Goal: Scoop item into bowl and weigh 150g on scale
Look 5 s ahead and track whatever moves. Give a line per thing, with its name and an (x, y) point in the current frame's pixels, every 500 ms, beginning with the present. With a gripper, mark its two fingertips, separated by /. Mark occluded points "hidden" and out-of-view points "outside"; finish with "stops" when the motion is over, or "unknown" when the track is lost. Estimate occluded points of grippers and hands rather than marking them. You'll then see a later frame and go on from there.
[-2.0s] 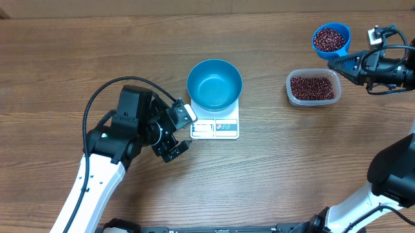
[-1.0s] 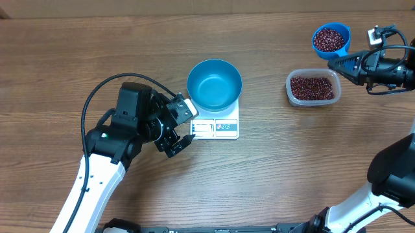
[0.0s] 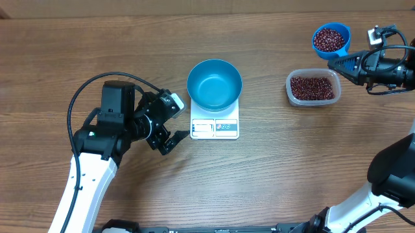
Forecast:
robot's left gripper: (168, 106)/(187, 133) (166, 106)/(186, 133) (166, 107)/(186, 134) (166, 108)/(186, 135) (166, 109)/(185, 135) (165, 109)/(185, 136) (165, 109)/(185, 136) (165, 109)/(185, 136) (166, 105)/(186, 132) (166, 110)/(186, 136) (169, 115)/(187, 143)

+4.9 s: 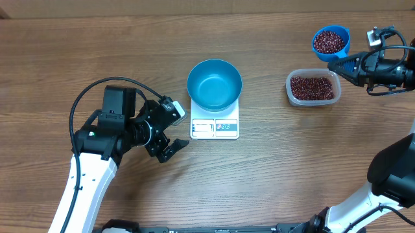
blue scoop: (332, 45) (332, 45) (332, 45) (332, 45) (332, 45) (332, 45) (332, 46) (313, 47) (281, 48) (250, 49) (233, 48)
robot's left gripper: (169, 116)/(187, 143) (169, 114)/(186, 143) (171, 113)/(184, 145) (171, 110)/(185, 142) (167, 108)/(185, 138) (168, 108)/(186, 138) (169, 109)/(186, 138) (165, 108)/(183, 137) stops
robot's right gripper: (329, 66)/(329, 66) (329, 66)/(329, 66) (329, 66)/(329, 66) (329, 66)/(329, 66) (329, 66)/(329, 66) (329, 66)/(329, 66) (329, 66)/(329, 66) (324, 58)/(324, 58) (281, 64)/(281, 64) (254, 73)/(254, 73) (237, 71)/(237, 71)

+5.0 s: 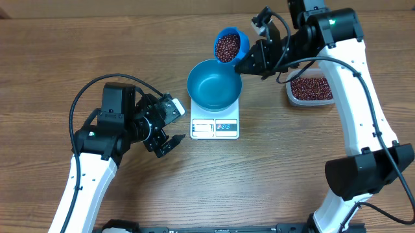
blue scoop: (233, 48) (220, 60) (224, 68) (225, 71) (220, 75) (224, 75) (224, 79) (225, 79) (221, 80) (220, 80) (217, 81)
robot's right gripper: (237, 71)/(237, 71) (225, 81)/(225, 81) (230, 86)/(230, 86) (232, 88)/(232, 88) (226, 91)/(226, 91) (227, 92)/(227, 92) (227, 94)/(227, 94) (231, 91)/(231, 91) (227, 92)/(227, 92) stops

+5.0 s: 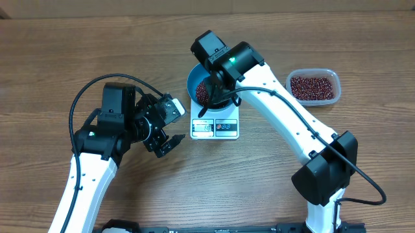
robot's right gripper: (226, 91)/(226, 91) (225, 91)/(225, 91) (225, 90)/(225, 90) (222, 90)/(222, 90) (222, 91)/(222, 91) (237, 80)/(237, 80) (298, 71)/(298, 71) (317, 79)/(317, 79) (314, 93)/(314, 93) (311, 95)/(311, 95) (316, 96)/(316, 96)

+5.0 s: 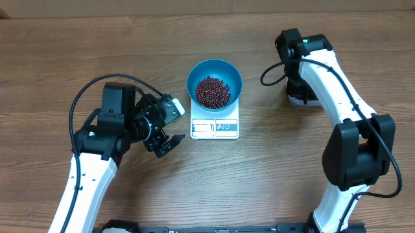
blue scoop: hidden hidden hidden (309, 90) (313, 89) (318, 86) (321, 84) (322, 84) (322, 85) (322, 86) (321, 89)
robot's right gripper: (316, 96)/(316, 96) (313, 95)/(313, 95) (309, 100)/(309, 100) (306, 101)/(306, 101) (306, 100)/(306, 100) (310, 93)/(310, 93) (324, 96)/(324, 96) (323, 94)/(323, 94) (321, 95)/(321, 95) (319, 97)/(319, 97) (317, 98)/(317, 98)

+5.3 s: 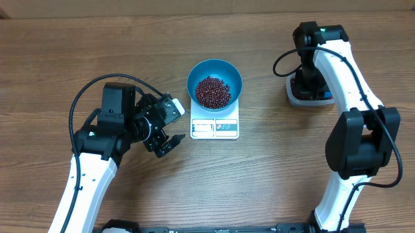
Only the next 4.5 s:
blue scoop: (321, 89) (320, 90) (315, 90) (312, 90) (308, 91) (307, 87) (309, 85) (306, 86) stops
robot's right gripper: (316, 99)/(316, 99) (315, 102)/(315, 102) (307, 101)/(307, 101) (303, 101)/(303, 101) (296, 102)/(296, 102) (297, 100)/(298, 100) (298, 98)/(298, 98) (298, 97)/(298, 97) (306, 95)/(306, 95) (305, 94)/(305, 94)

